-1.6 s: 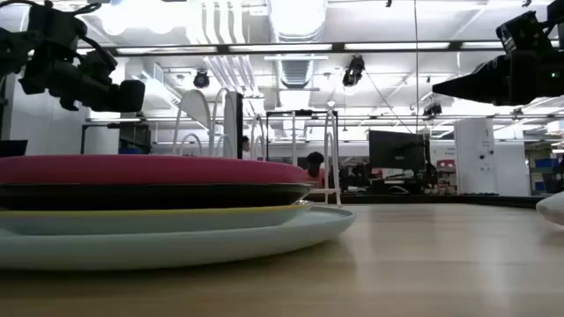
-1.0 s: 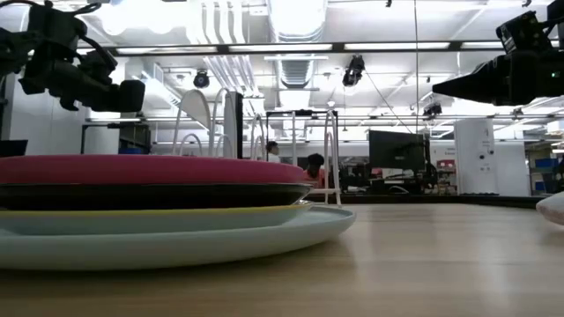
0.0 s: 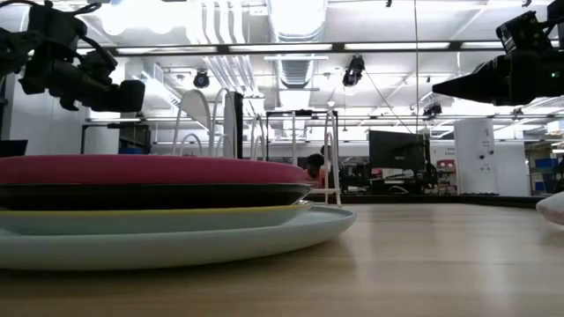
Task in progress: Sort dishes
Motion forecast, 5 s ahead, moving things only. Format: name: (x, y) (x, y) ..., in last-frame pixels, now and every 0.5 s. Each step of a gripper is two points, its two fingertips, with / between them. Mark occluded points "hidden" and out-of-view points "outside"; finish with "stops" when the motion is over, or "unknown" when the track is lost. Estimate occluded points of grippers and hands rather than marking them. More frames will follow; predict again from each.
robot's left gripper: (135, 111)/(135, 111) (135, 111)/(135, 111) (135, 111)/(135, 111) (135, 111)/(135, 111) (142, 90)/(142, 90) (167, 31)/(167, 31) outside outside (191, 87)/(191, 87) (144, 126)/(144, 126) (135, 162)/(135, 162)

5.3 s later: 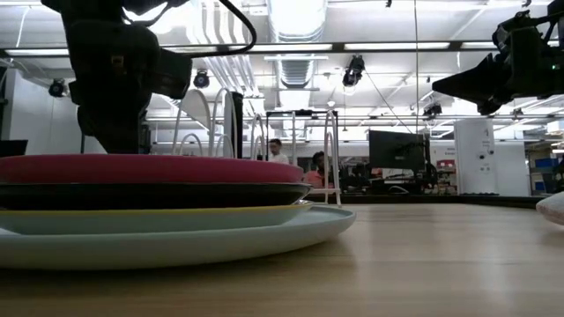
pink plate: (137, 173) (137, 173) (137, 173) (137, 173) (137, 173) (134, 172) (118, 166) (126, 171) (129, 173) (123, 168) (116, 163)
robot's left gripper: (131, 176)/(131, 176) (132, 155)/(132, 155) (124, 177)/(130, 172) (120, 186)/(123, 186) (120, 190)/(119, 194) (122, 182)/(122, 183) (136, 170)/(136, 171) (139, 171)/(141, 174) (124, 182)/(129, 189) (122, 189)/(123, 192) (114, 163)/(114, 163)

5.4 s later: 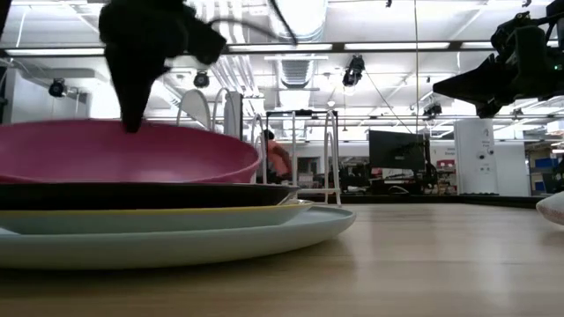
pink plate: (110, 158) (215, 79) (289, 15) (285, 28) (282, 38) (291, 23) (297, 38) (301, 47) (310, 32) (318, 20) (321, 10)
robot's left gripper: (135, 126)/(135, 126) (239, 22)/(239, 22) outside (251, 4)/(251, 4) (239, 23)/(239, 23) (248, 7)/(248, 7) (246, 29)/(247, 29) (250, 28)/(250, 28) (261, 4)/(261, 3) outside outside
robot's right gripper: (434, 89)/(434, 89) (434, 89)/(434, 89) (434, 89)/(434, 89) (434, 90)/(434, 90) (432, 95)/(432, 95) (438, 52)/(437, 52) (418, 48)/(415, 64) (369, 10)/(365, 44) (349, 13)/(348, 33) (351, 20)/(350, 21) outside

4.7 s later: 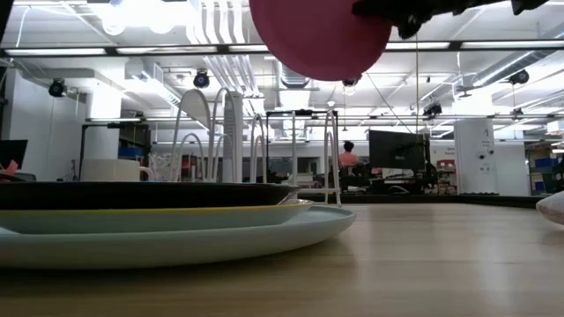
pink plate: (320, 18) (322, 5) (326, 7) (293, 0) (301, 21) (301, 37) (301, 52) (302, 65) (302, 77) (305, 89) (308, 100)
robot's left gripper: outside outside outside outside (277, 3)/(279, 2) (285, 25)/(288, 25) (282, 34)/(285, 34) (281, 46)/(283, 46) (283, 61)/(286, 61) (288, 78)/(292, 78) (291, 80)/(296, 80)
robot's right gripper: (353, 8)/(353, 9) outside (360, 20)/(362, 26) (402, 56)/(407, 63) (421, 86)/(427, 91) (438, 126)/(446, 129) (441, 135)/(448, 138) (441, 144)/(448, 146) stops

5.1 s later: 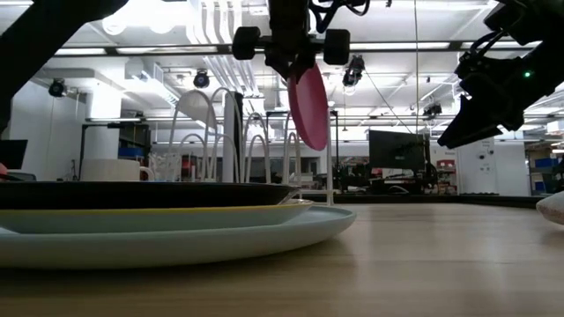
pink plate: (308, 102) (297, 127) (295, 132) (295, 132) (298, 134) (306, 139) (310, 146) (312, 154) (315, 161) stops
robot's left gripper: (291, 80)/(296, 80) (286, 81)/(302, 81) (291, 49)/(306, 49) (273, 13)/(273, 12) (265, 62)/(265, 62) (273, 102)/(273, 102) (274, 102)/(274, 102) (282, 51)/(282, 51) (306, 76)/(306, 76) (306, 93)/(306, 93) (302, 105)/(301, 105)
robot's right gripper: (440, 144)/(448, 146) (440, 144)/(448, 146) (443, 147)/(451, 151) (440, 142)/(447, 146) (435, 132)/(442, 136) (435, 132)/(442, 136) (436, 133)/(442, 137) (409, 96)/(414, 103) (401, 71)/(402, 71) (401, 107)/(401, 107) (399, 92)/(399, 92)

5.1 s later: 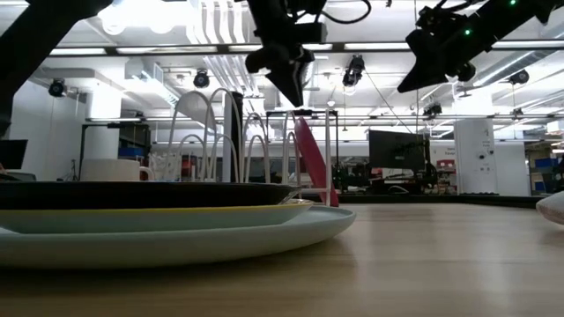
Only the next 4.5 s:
robot's left gripper: (301, 106)/(299, 107) (308, 103)/(304, 105) (309, 116)/(305, 119) (308, 117)/(303, 120) (307, 118)/(302, 120) (302, 118)/(295, 120) (312, 121)/(307, 124) (307, 127)/(300, 130) (303, 128)/(297, 130) (304, 120)/(297, 123)

